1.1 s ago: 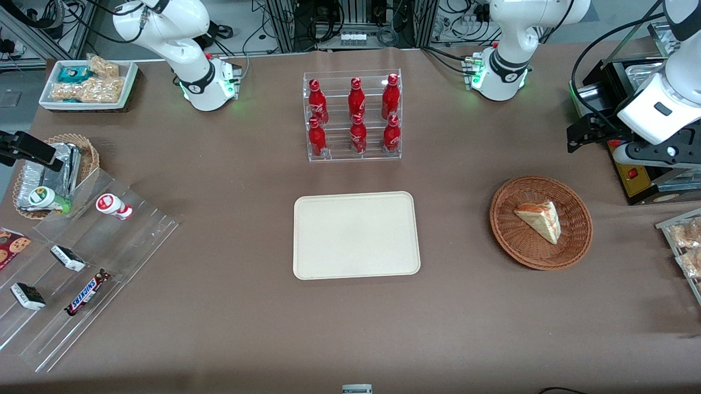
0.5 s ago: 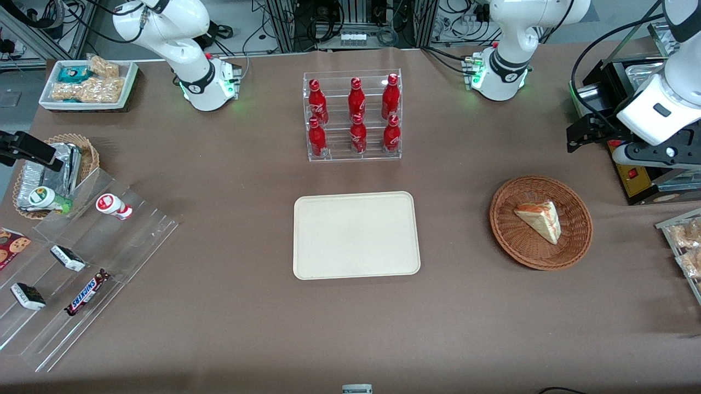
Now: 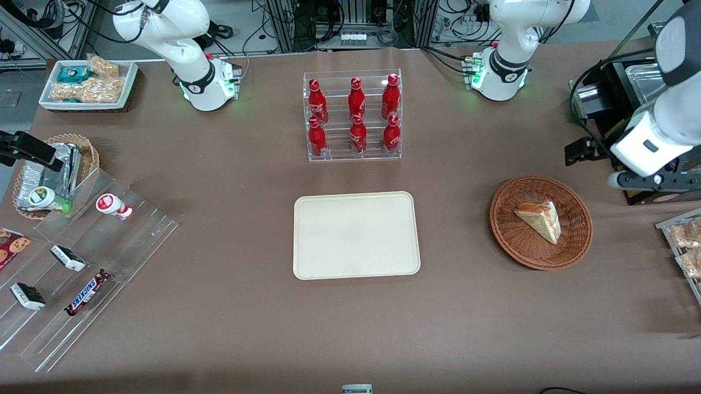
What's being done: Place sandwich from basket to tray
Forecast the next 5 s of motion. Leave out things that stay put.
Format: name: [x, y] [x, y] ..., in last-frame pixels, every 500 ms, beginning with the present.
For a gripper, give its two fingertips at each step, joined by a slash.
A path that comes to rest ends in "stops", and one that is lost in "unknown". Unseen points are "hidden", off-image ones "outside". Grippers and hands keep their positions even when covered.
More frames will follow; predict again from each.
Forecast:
triangular sandwich: [541, 220] [541, 220] [541, 220] [541, 220] [537, 221] [505, 222] [425, 220] [369, 223] [353, 225] [355, 232] [355, 232]
gripper: [568, 162]/[611, 163] [544, 188]/[580, 187] [539, 206]/[565, 191] [545, 219]/[560, 198] [543, 223]/[547, 213] [512, 222]/[516, 216] [426, 212]/[431, 210] [364, 210]/[369, 209] [354, 213]/[358, 213] [354, 223]/[361, 222] [346, 225]/[375, 219]

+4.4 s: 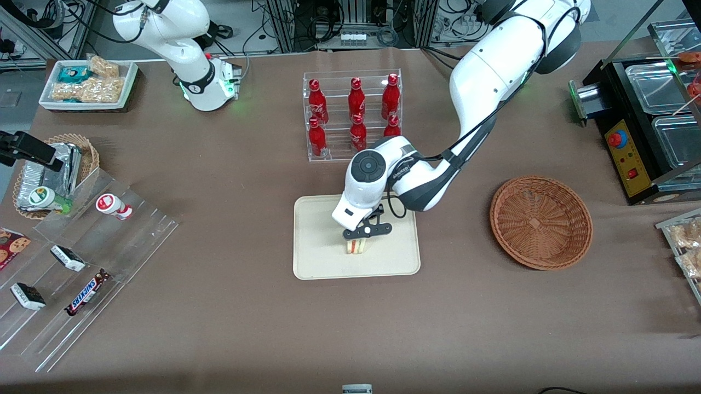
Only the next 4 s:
gripper: [355, 223]/[360, 222] [344, 227]/[369, 223] [394, 212]/[429, 204] [454, 210]/[491, 201] [502, 196]/[541, 190] [558, 167]/[600, 169] [581, 155]/[626, 161] [576, 154]/[621, 160] [565, 152]/[609, 159]

